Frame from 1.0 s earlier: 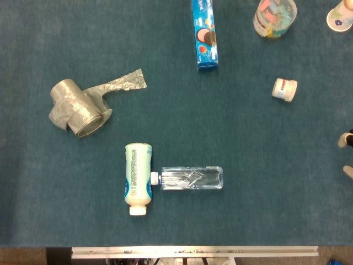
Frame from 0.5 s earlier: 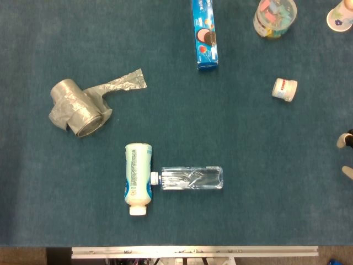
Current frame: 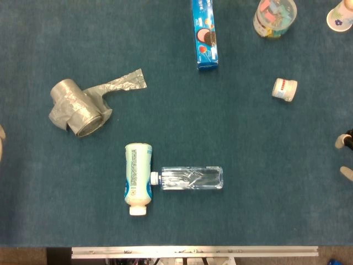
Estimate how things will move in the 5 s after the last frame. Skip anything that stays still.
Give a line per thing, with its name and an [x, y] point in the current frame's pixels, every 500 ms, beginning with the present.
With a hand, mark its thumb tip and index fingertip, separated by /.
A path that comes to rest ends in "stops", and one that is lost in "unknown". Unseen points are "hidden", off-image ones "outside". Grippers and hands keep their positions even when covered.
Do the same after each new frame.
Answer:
left robot hand: [1, 141]/[4, 137] [27, 146]/[32, 131] [47, 142]/[53, 118] [54, 131]/[62, 108] [55, 125]/[64, 103] [59, 125]/[70, 104] [61, 129]/[74, 110] [66, 132]/[79, 114] [71, 132]/[85, 113] [69, 132]/[83, 115] [63, 124]/[74, 102]

